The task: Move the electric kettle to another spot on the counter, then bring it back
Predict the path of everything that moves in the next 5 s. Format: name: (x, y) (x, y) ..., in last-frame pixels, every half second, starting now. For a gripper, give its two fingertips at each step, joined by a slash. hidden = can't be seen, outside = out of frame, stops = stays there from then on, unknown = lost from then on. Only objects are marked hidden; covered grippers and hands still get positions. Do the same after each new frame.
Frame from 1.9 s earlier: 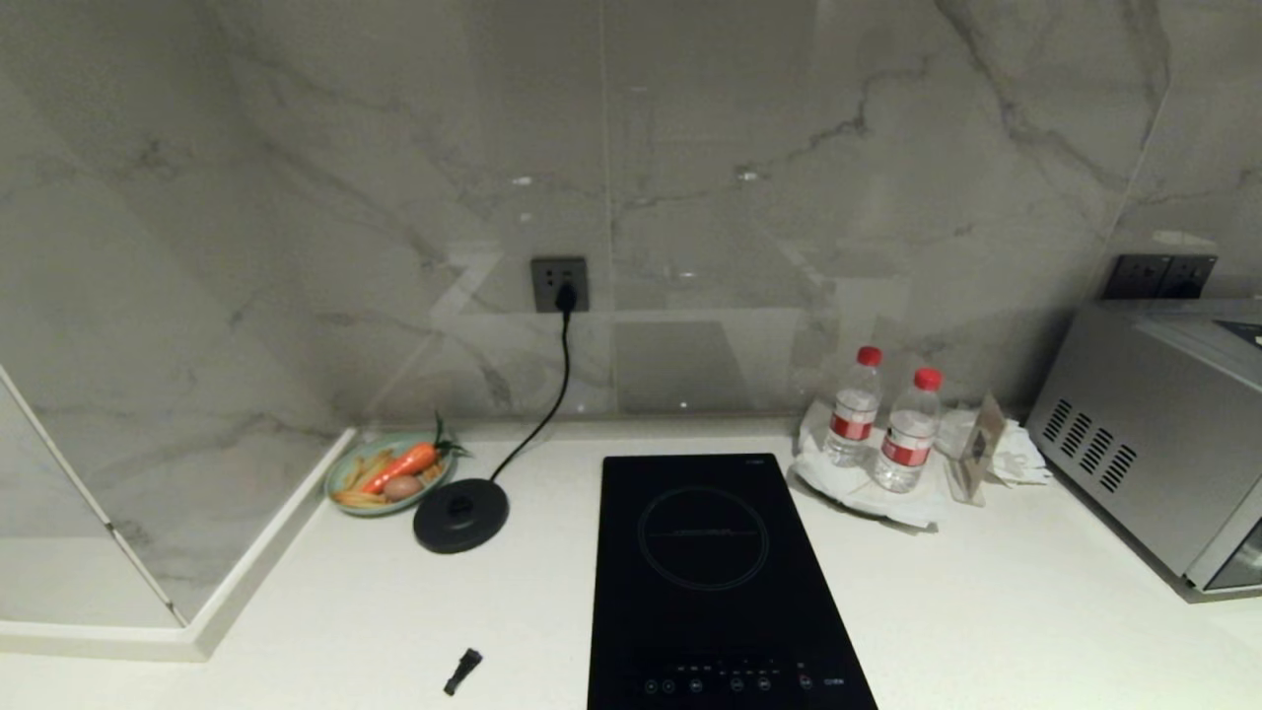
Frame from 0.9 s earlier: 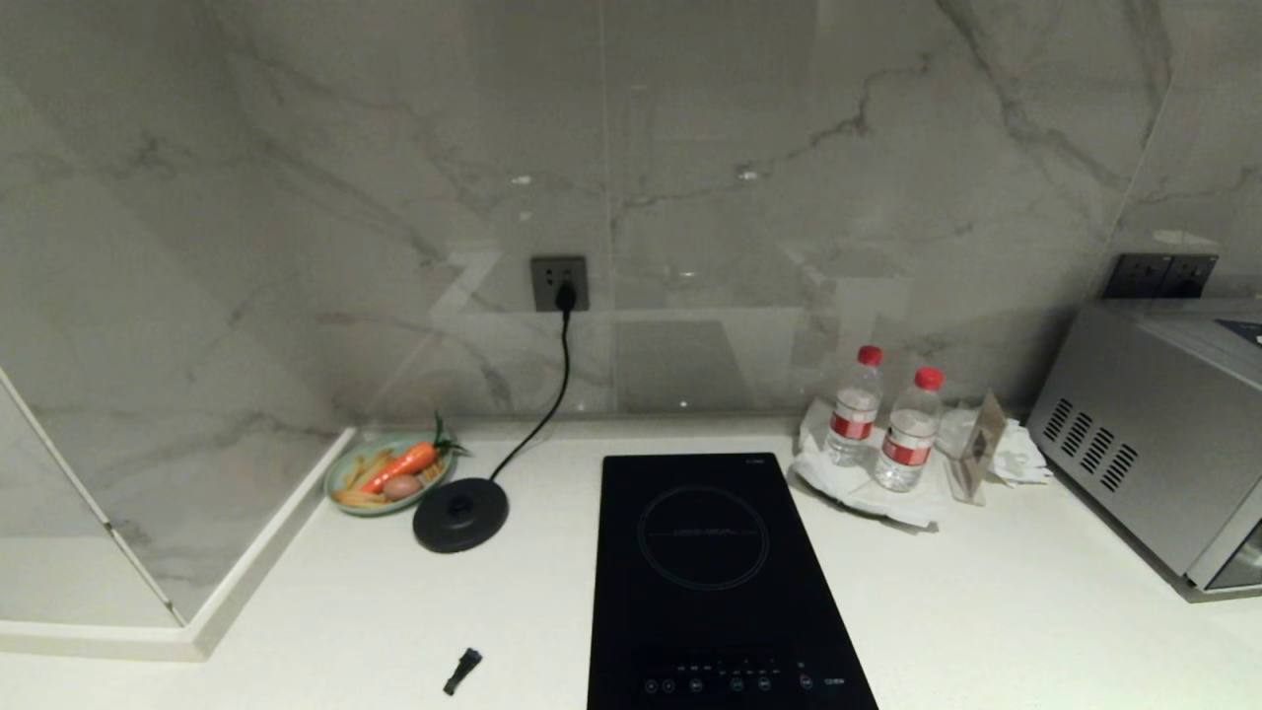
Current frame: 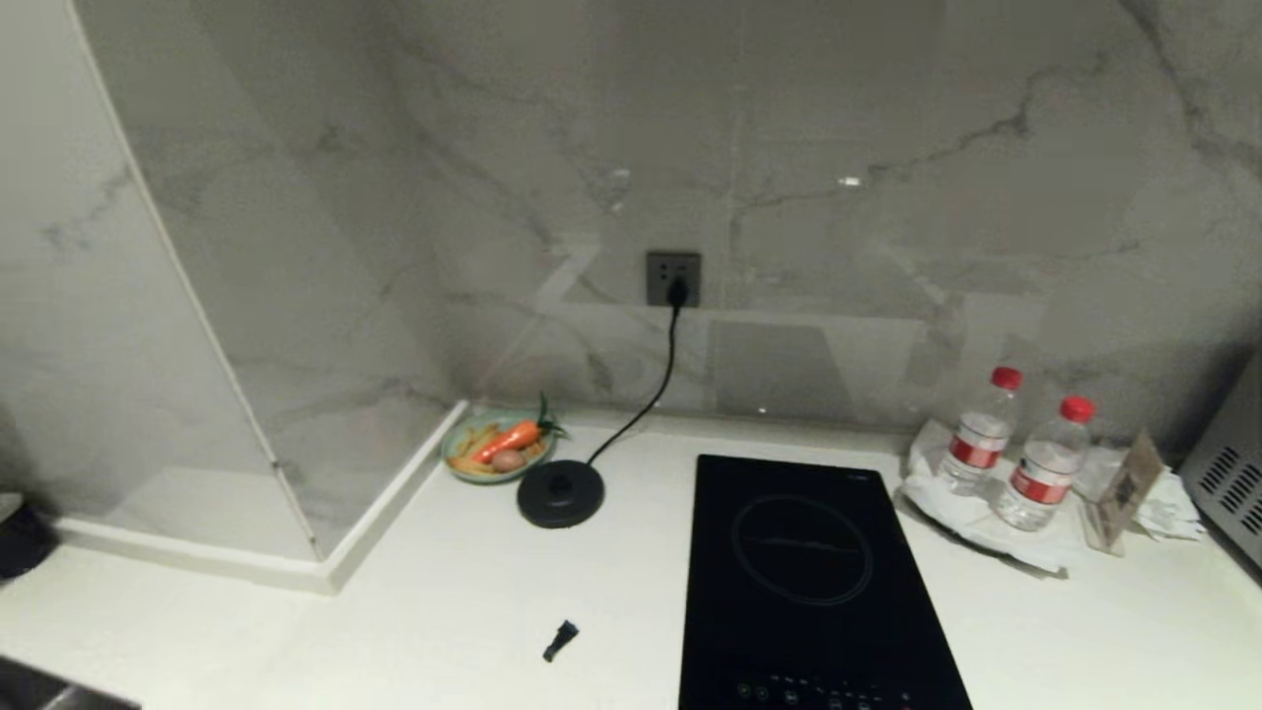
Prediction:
robot's left gripper: outside outside outside outside outside (9, 688)/(14, 688) (67, 604)/(72, 602) (75, 673)/(80, 672) (42, 667)/(115, 645) (63, 647)/(171, 615) (59, 628)/(178, 593)

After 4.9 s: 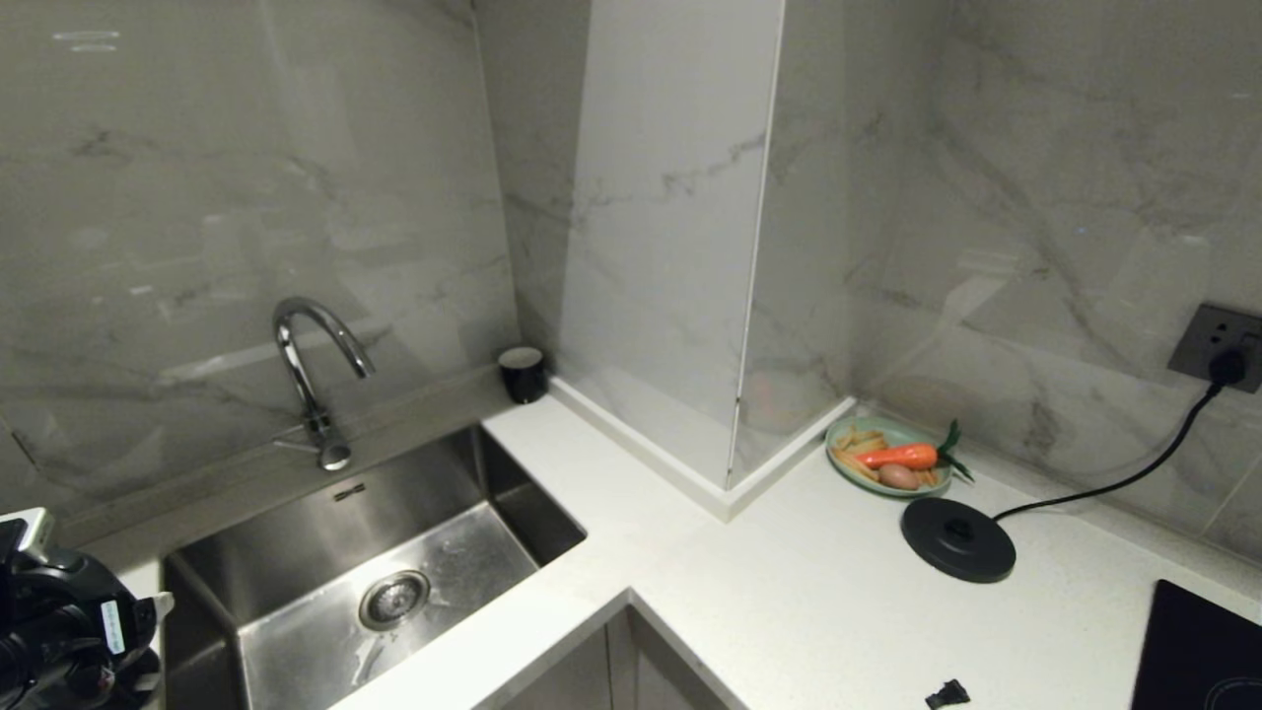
dark gray electric kettle: (55, 629) (55, 629) (55, 629) (55, 629) (55, 629) (55, 629) (59, 629) (59, 623) (58, 615) (59, 606) (71, 587)
robot's left gripper: (58, 625)/(175, 591) (72, 632)/(192, 596) (80, 612)/(200, 577) (95, 599)/(209, 566) (101, 590)/(213, 556) (99, 583)/(210, 549) (135, 565)/(170, 555) (141, 565)/(165, 558) (135, 560)/(160, 552) (115, 527)/(142, 519) (121, 491)/(149, 484)

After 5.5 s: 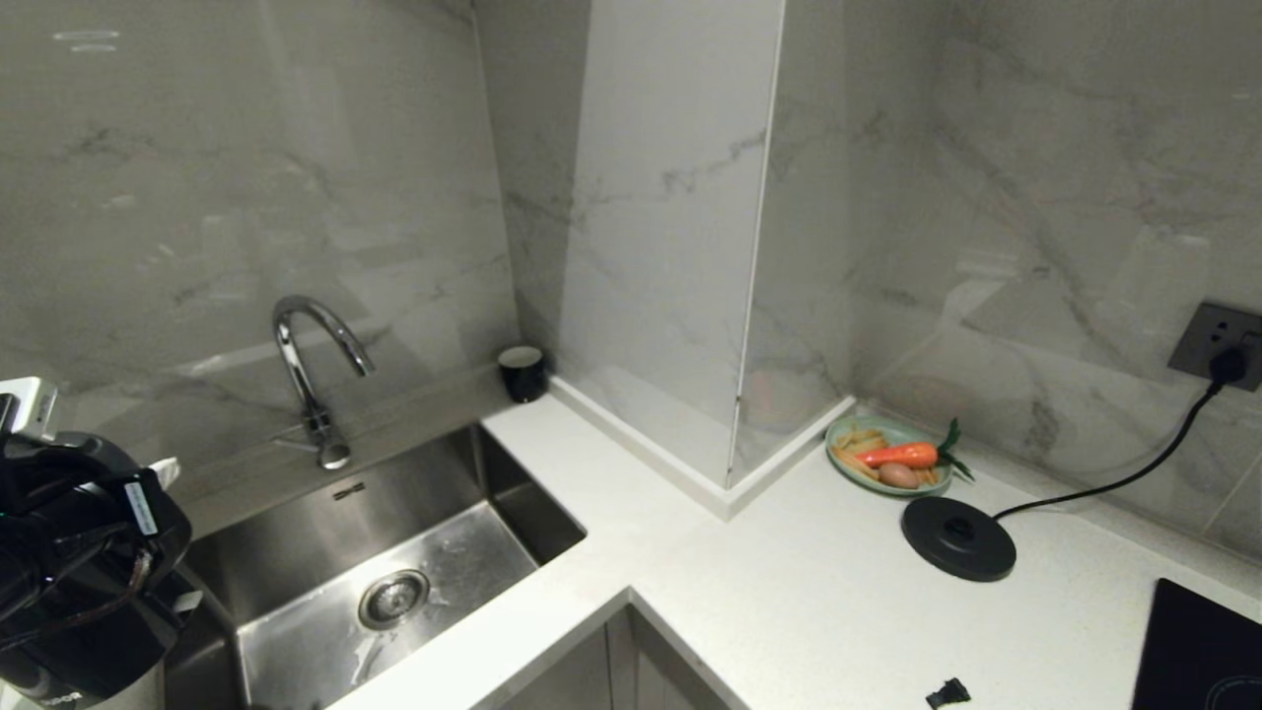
dark gray electric kettle: (81, 570) (89, 568) (97, 566) (104, 573) (110, 576) (140, 581) (214, 560) (291, 537) (338, 521) (358, 510) (381, 495)
robot's left gripper: (142, 459)/(171, 454) (154, 454)/(184, 450) (162, 452)/(191, 447) (162, 461)/(192, 456) (166, 471)/(195, 466) (209, 474)/(237, 471) (296, 476)/(322, 478) (382, 449)/(406, 455) (439, 450)/(462, 457) (444, 448)/(468, 455) (465, 414)/(488, 419)

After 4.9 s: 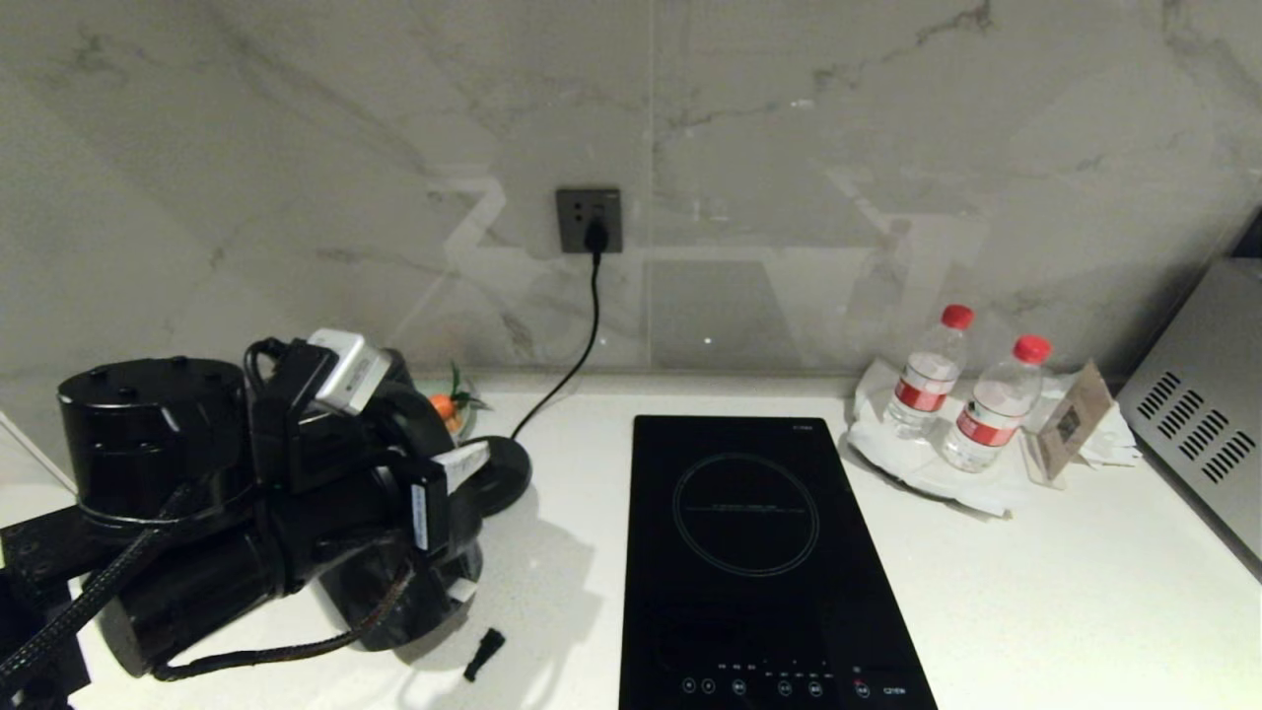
dark gray electric kettle: (375, 501) (417, 463) (442, 434) (467, 414) stops
robot's left gripper: (460, 422)/(483, 428) (499, 372)/(522, 373) (526, 339)/(548, 337) (549, 335)/(569, 333) (544, 338)/(562, 336) (538, 346)/(555, 345) (527, 352)/(545, 350) (544, 366)/(561, 365) (535, 366)/(581, 364) (527, 377)/(594, 376) (512, 390)/(590, 390)

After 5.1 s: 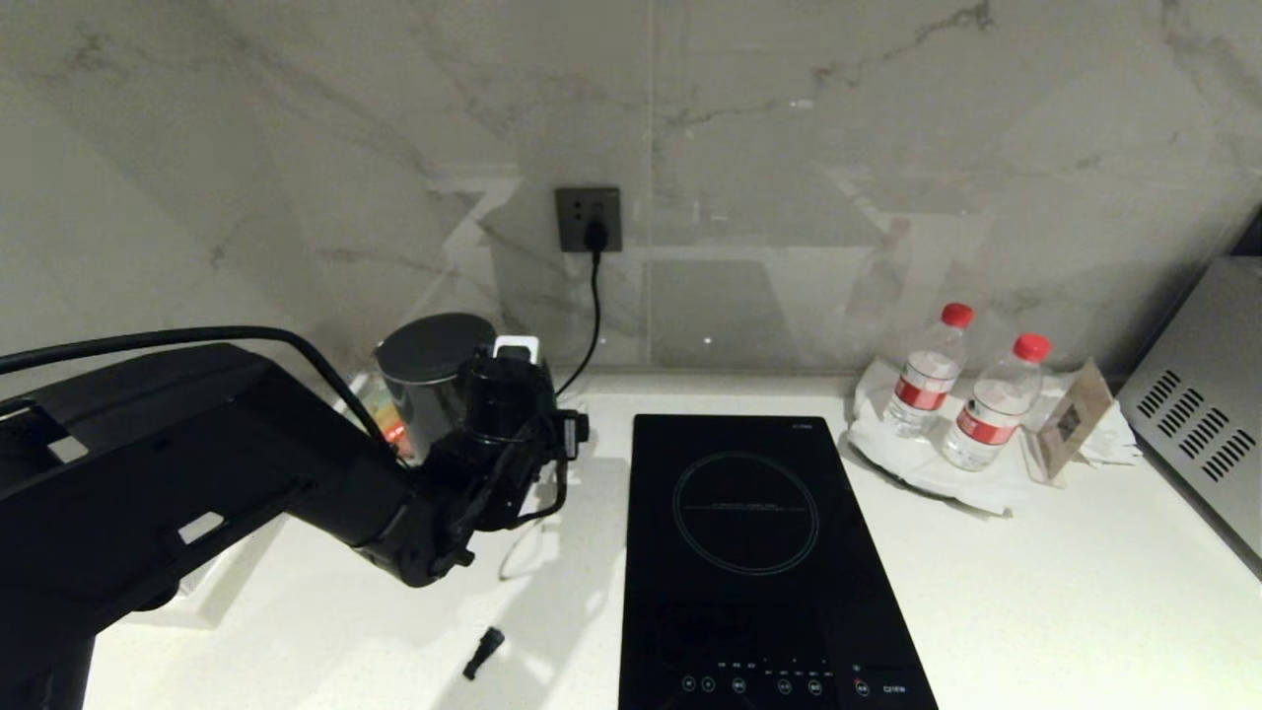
dark gray electric kettle: (461, 410) (461, 410) (461, 410) (461, 410) (455, 405) (443, 394) (435, 386) stops
robot's left gripper: (506, 395)/(586, 395) (494, 415)/(577, 417) (520, 422)/(536, 423) (533, 462)/(536, 463) (536, 477)/(539, 477) (542, 479)/(545, 479) (560, 467)/(563, 468) (575, 458)/(611, 464) (563, 452)/(629, 460) (550, 432)/(625, 438) (548, 429)/(625, 433)

